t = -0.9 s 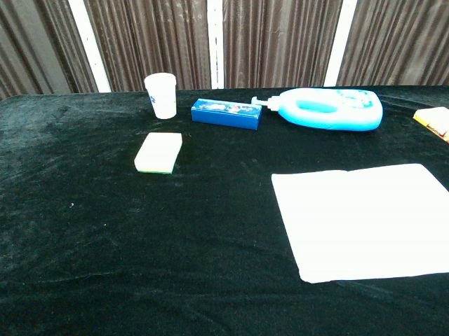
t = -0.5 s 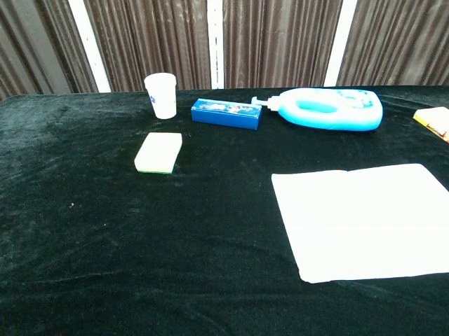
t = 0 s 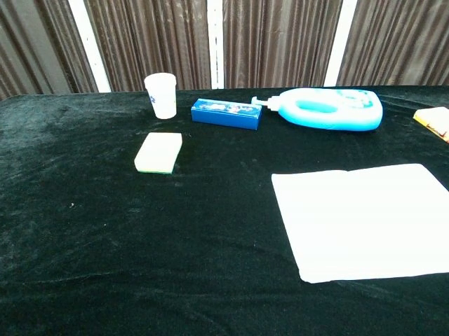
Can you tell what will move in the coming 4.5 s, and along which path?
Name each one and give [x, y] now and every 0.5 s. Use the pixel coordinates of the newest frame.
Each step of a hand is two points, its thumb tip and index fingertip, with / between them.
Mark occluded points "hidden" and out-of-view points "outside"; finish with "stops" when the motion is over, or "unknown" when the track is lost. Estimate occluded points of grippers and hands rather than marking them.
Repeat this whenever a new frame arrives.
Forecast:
yellow notebook with white pages: [375, 223] [375, 223] [375, 223] [375, 223] [375, 223] [375, 222] [378, 216] [396, 189] [410, 161] [427, 167]
right robot hand: outside [448, 255]/[410, 174] [417, 279]/[372, 190] [386, 289]/[342, 197] [370, 284]/[333, 196] [358, 283]/[327, 197] [354, 267]/[327, 186] [358, 194]/[337, 136] [388, 158]/[396, 100] outside

